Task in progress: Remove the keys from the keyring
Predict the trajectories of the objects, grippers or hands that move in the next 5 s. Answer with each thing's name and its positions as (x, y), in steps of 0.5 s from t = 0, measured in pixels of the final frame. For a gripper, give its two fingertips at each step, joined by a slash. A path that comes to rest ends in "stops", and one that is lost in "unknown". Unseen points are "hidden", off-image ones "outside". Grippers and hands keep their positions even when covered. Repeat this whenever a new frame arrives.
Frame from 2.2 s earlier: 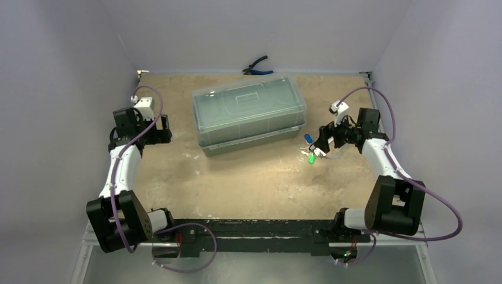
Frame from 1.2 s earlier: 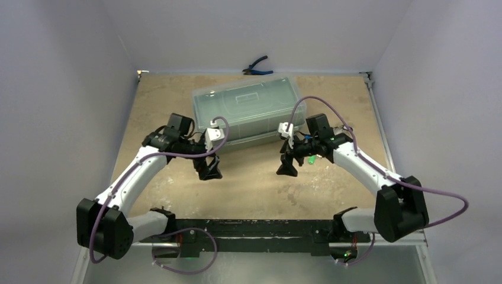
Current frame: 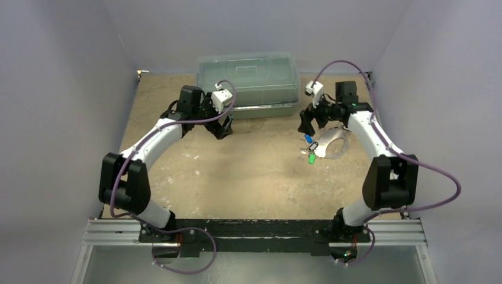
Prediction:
large flat metal keyring with tagged keys: (328, 146) (328, 146) (328, 146) (324, 147) (303, 160) (274, 176) (263, 175) (265, 174) (266, 173) (265, 169) (266, 168)
robot's left gripper: (219, 116)/(232, 132) (218, 120)/(231, 137) (218, 120)/(231, 136) (218, 119)/(231, 136) (217, 119)/(230, 135) (209, 117)/(223, 129) (231, 157)/(238, 161) (241, 169)/(246, 169) (248, 168)/(248, 168) (247, 157)/(247, 158) (248, 157)/(248, 158)
robot's right gripper: (299, 129)/(311, 115) (324, 138)/(343, 136) (317, 132)/(336, 137) (316, 136)/(335, 141) (297, 151)/(311, 145) (268, 183)/(275, 165) (283, 179)/(288, 163) (280, 177)/(284, 163) (276, 174)/(280, 161) (274, 159)/(278, 141) (264, 166)/(264, 150)

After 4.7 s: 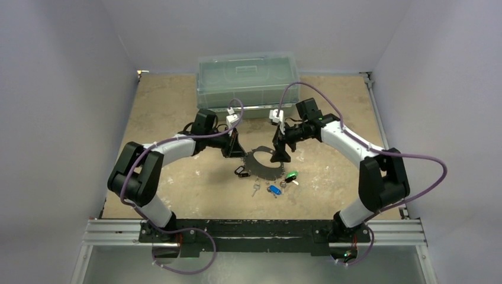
robot's left gripper: (247, 155)/(247, 155) (249, 158)/(249, 158) (251, 155)/(251, 156) (231, 133)/(235, 150) (235, 150)/(234, 167) (243, 162)/(239, 178) (242, 168)/(240, 176) (245, 162)/(243, 172) (243, 167)/(242, 167) (238, 167)/(238, 167) (237, 164)/(237, 165)
robot's right gripper: (270, 160)/(272, 142) (259, 170)/(259, 156) (257, 166)/(257, 166) (259, 162)/(259, 162) (257, 163)/(257, 163) (254, 162)/(254, 162) (254, 160)/(254, 160) (254, 161)/(254, 161) (255, 162)/(255, 162) (260, 161)/(260, 161) (260, 164)/(260, 164)

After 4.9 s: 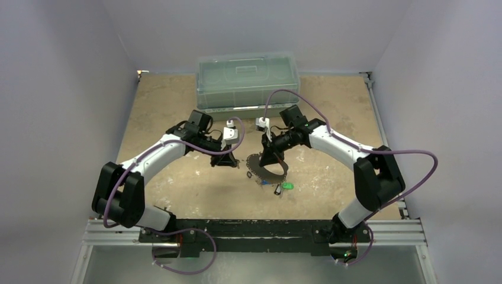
large flat metal keyring with tagged keys: (267, 170) (264, 172) (261, 173) (259, 174) (257, 174) (253, 170) (251, 163) (251, 161) stops
robot's left gripper: (237, 164)/(237, 165) (237, 169)/(237, 170) (237, 176)/(237, 177) (238, 181)/(238, 182) (237, 177)/(237, 177) (237, 179)/(237, 179) (239, 170)/(239, 171) (233, 179)/(233, 179) (231, 168)/(231, 168) (231, 163)/(231, 164) (234, 164)/(234, 164)
robot's right gripper: (260, 164)/(260, 164) (256, 160)/(256, 157) (263, 155)/(266, 146) (273, 169)/(276, 161) (271, 188)/(271, 184) (269, 171)/(270, 166) (270, 151)/(273, 146) (266, 150)/(270, 142) (267, 120)/(279, 103) (259, 146)/(264, 132) (244, 164)/(245, 150)

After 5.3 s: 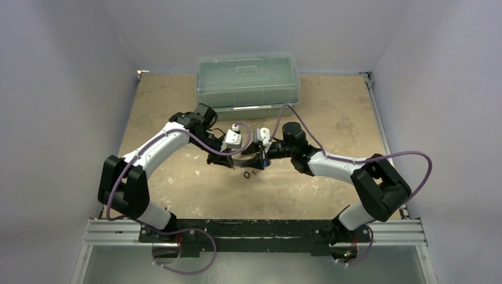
large flat metal keyring with tagged keys: (250, 160) (250, 160) (250, 159) (249, 160) (249, 160) (250, 161) (250, 163) (247, 163) (244, 164) stops
robot's left gripper: (233, 166)/(233, 167) (234, 166)/(233, 167) (233, 165)/(233, 166) (226, 164)/(226, 165) (231, 169)/(230, 170) (235, 160)/(235, 160) (242, 159)/(242, 159) (253, 152)/(255, 156) (245, 132)/(247, 139) (233, 147)/(233, 153) (238, 153)/(238, 157)
robot's right gripper: (241, 164)/(241, 153) (238, 168)/(237, 163) (236, 163)/(236, 163) (235, 159)/(235, 159) (235, 158)/(235, 158) (235, 157)/(235, 156) (238, 157)/(238, 157) stops

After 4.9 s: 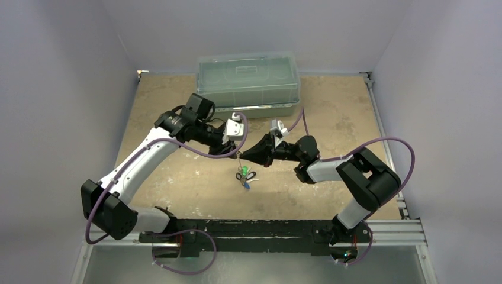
large flat metal keyring with tagged keys: (242, 166) (242, 167) (241, 168) (240, 171) (241, 170) (240, 171) (238, 173) (237, 175) (238, 178) (234, 176) (231, 174)
robot's left gripper: (238, 152)/(237, 157) (240, 154)/(240, 157) (239, 157)/(239, 158) (236, 163)/(236, 164) (238, 160)/(238, 161) (240, 160)/(240, 161) (238, 162)/(238, 163) (237, 162)/(237, 162) (237, 163)/(237, 164) (237, 162)/(237, 163) (239, 159)/(239, 159)
robot's right gripper: (240, 155)/(240, 154) (240, 155)/(240, 154) (242, 158)/(242, 152) (249, 161)/(248, 146) (243, 170)/(240, 155) (239, 170)/(237, 160) (239, 168)/(237, 162) (238, 167)/(237, 162) (240, 173)/(238, 165) (241, 174)/(238, 166) (235, 168)/(235, 162)

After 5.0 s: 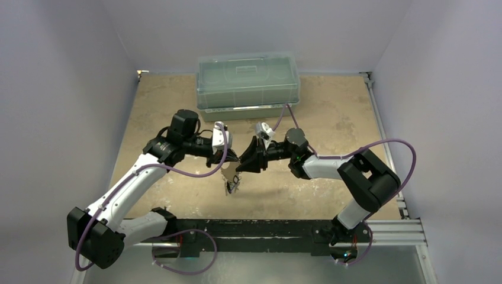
robot's left gripper: (238, 158)/(238, 159) (236, 158)/(236, 159) (231, 166)/(231, 167) (232, 167)/(232, 168) (233, 163)/(233, 164) (235, 160)/(236, 160) (235, 160)/(235, 161) (232, 153)/(232, 162) (238, 156)/(237, 165) (242, 159)/(241, 162) (243, 161)/(242, 164)
robot's right gripper: (235, 168)/(235, 162) (235, 167)/(235, 162) (235, 169)/(235, 164) (236, 169)/(235, 164) (236, 162)/(235, 157) (243, 161)/(242, 155) (245, 157)/(245, 152) (242, 159)/(241, 153) stops

